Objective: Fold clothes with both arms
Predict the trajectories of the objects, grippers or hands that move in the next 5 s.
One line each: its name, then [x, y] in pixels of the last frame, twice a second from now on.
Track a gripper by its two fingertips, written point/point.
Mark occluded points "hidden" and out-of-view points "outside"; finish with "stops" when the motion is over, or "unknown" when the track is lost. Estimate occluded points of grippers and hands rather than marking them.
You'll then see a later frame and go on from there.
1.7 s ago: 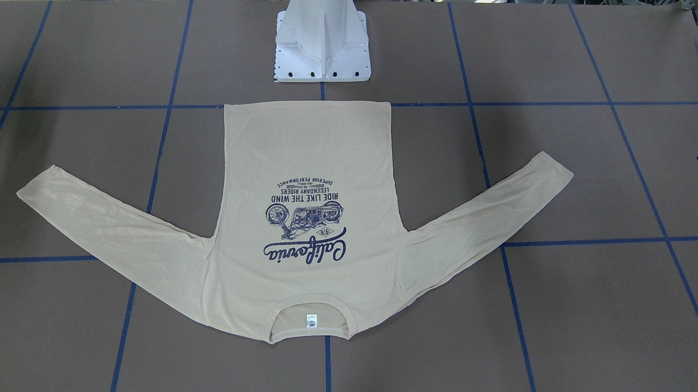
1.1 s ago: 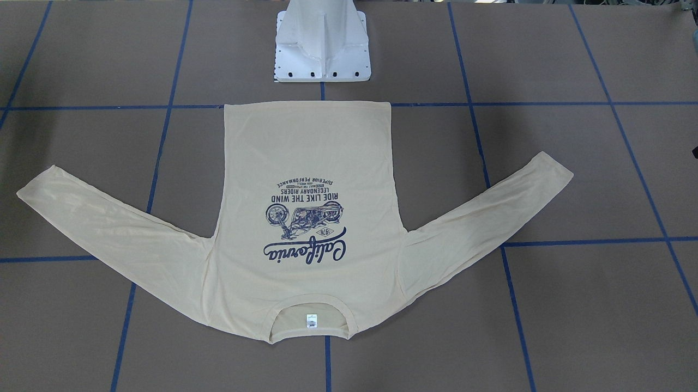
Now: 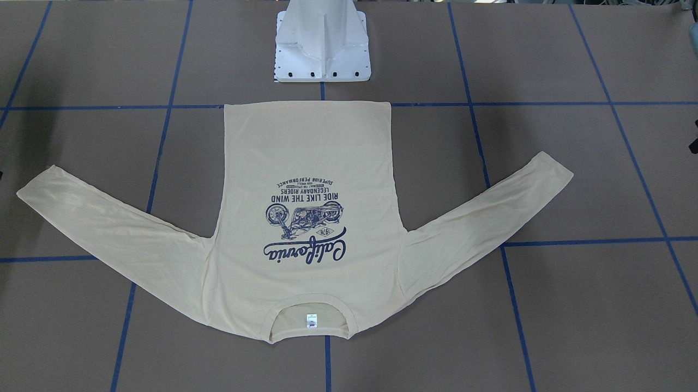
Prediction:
cream long-sleeve printed shirt: [300, 226] [300, 226] [300, 226] [300, 226] [300, 226] [300, 226] [301, 226] [302, 227] [314, 229] [322, 230] [327, 230]
robot's right gripper: [0, 177]/outside [21, 187]/outside [28, 190]/outside [37, 196]/[4, 193] [38, 196]/[8, 193] [34, 195]/[11, 192] [27, 192]/[26, 192] [37, 195]/[37, 195] [115, 222]/[114, 222] [219, 233]/[218, 233] [320, 237]/[319, 237]

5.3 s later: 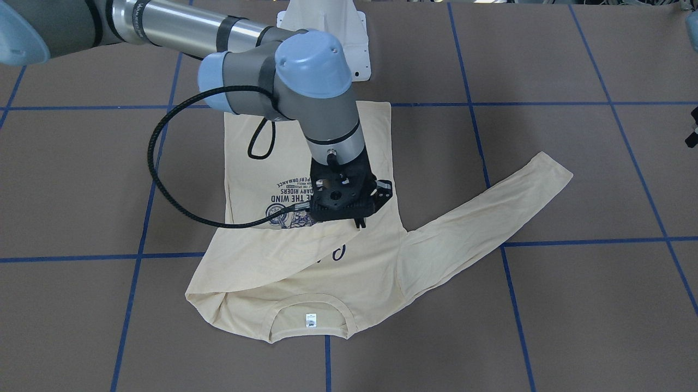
robot's left gripper: outside/[689, 146] outside/[689, 146] outside/[689, 145] outside/[689, 144] outside/[688, 144] outside/[688, 143] outside/[687, 142] [693, 160]/[651, 146] [624, 169]/[588, 160] [609, 181]/[578, 173] [596, 184]/[571, 177]
robot's right gripper: [359, 226]/[358, 226] [385, 213]/[384, 213] [400, 212]/[399, 212] [406, 215]/[405, 215] [410, 214]/[409, 214] [414, 216]/[413, 216] [428, 215]/[411, 217] [440, 208]/[398, 214] [373, 219]/[329, 220] [273, 211]/[229, 212] [221, 208]/[178, 208]

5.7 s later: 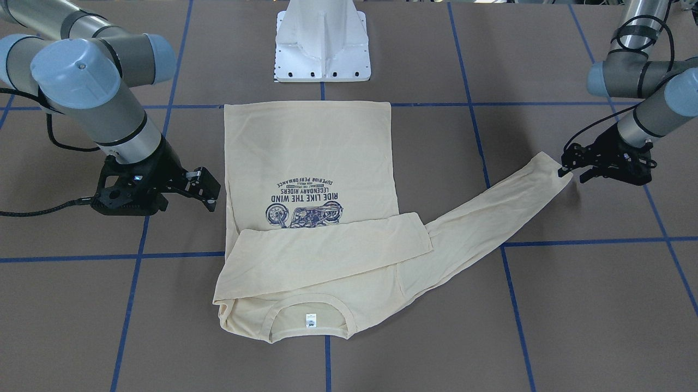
cream long-sleeve printed shirt: [336, 224] [336, 224] [336, 224] [334, 225] [329, 226] [325, 226] [320, 226] [316, 226] stops
robot's left gripper: [579, 181]/[558, 175] [575, 180]/[563, 177] [573, 179]/[566, 178] [561, 172]/[561, 172] [524, 187]/[524, 187] [413, 180]/[413, 180] [318, 164]/[318, 164] [272, 161]/[272, 161] [253, 172]/[253, 172] [237, 195]/[236, 195] [228, 205]/[228, 205]
robot's right gripper: [212, 208]/[168, 208] [212, 208]/[168, 207] [212, 207]/[168, 207] [209, 205]/[165, 205] [184, 204]/[140, 203] [172, 207]/[127, 205] [166, 210]/[121, 207] [166, 211]/[121, 208] [163, 211]/[119, 208] [124, 214]/[78, 212] [104, 215]/[57, 212]

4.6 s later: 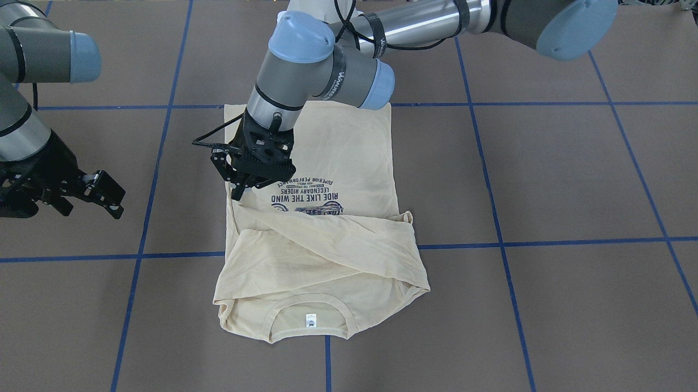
robot's left gripper: [235, 197]/[235, 197] [227, 206]/[227, 206] [219, 210]/[219, 210] [235, 215]/[204, 209] [314, 206]/[269, 194] [399, 159]/[356, 142] [441, 144]/[399, 129] [442, 134]/[400, 120] stops
robot's right gripper: [120, 215]/[73, 212] [102, 215]/[55, 212] [96, 215]/[49, 212] [94, 213]/[47, 209] [132, 197]/[91, 190] [198, 163]/[167, 149] [216, 137]/[192, 120] [232, 117]/[213, 101] [233, 112]/[214, 97] stops

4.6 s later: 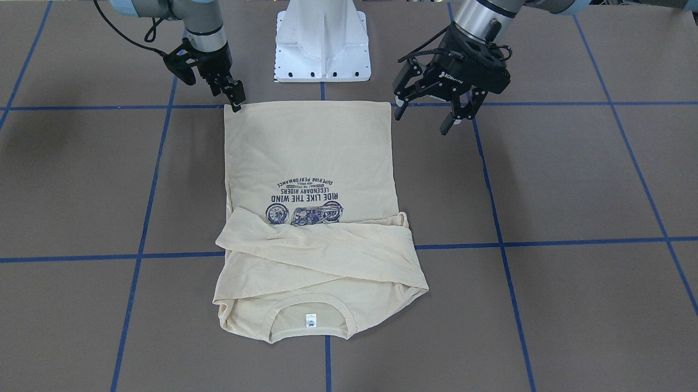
robot's left gripper: [440, 134]/[398, 120] [438, 134]/[396, 120] [437, 135]/[395, 121] [438, 136]/[396, 122] [439, 136]/[397, 123] [439, 136]/[397, 123] [438, 135]/[396, 123] [428, 118]/[390, 111] [419, 93]/[388, 91] [405, 86]/[379, 88] [398, 85]/[374, 89]
robot's right gripper: [237, 111]/[218, 96] [237, 112]/[220, 98] [233, 109]/[225, 103] [233, 109]/[226, 103] [229, 108]/[226, 105] [228, 107]/[228, 106] [228, 105]/[228, 105] [223, 96]/[223, 96] [220, 90]/[220, 90] [212, 96]/[212, 96] [203, 97]/[203, 97]

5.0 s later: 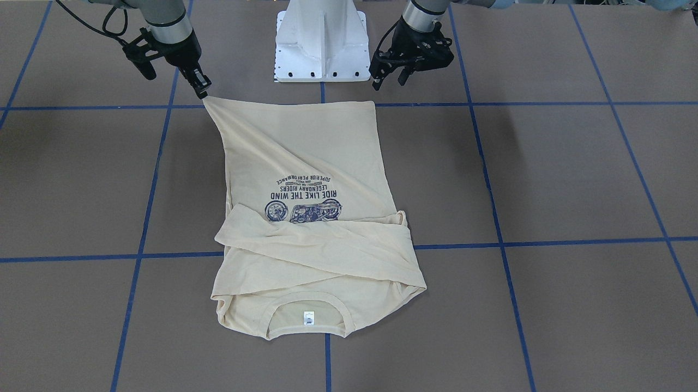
cream long-sleeve printed shirt: [309, 223] [309, 223] [309, 223] [309, 223] [309, 223] [309, 223] [309, 223] [307, 210] [305, 196] [304, 186] [303, 177]
robot's left gripper: [398, 85]/[375, 90] [377, 92]/[358, 97] [377, 97]/[359, 103] [378, 101]/[362, 107] [378, 101]/[363, 107] [378, 103]/[363, 109] [376, 105]/[366, 109] [371, 104]/[370, 104] [376, 80]/[376, 80] [381, 56]/[381, 56] [393, 79]/[393, 79]
robot's right gripper: [203, 97]/[203, 97] [205, 95]/[205, 95] [205, 95]/[205, 95] [206, 94]/[206, 94] [206, 94]/[206, 94] [206, 94]/[206, 94] [207, 94]/[207, 94] [207, 93]/[207, 93] [213, 73]/[213, 73] [211, 41]/[211, 41] [211, 63]/[211, 63]

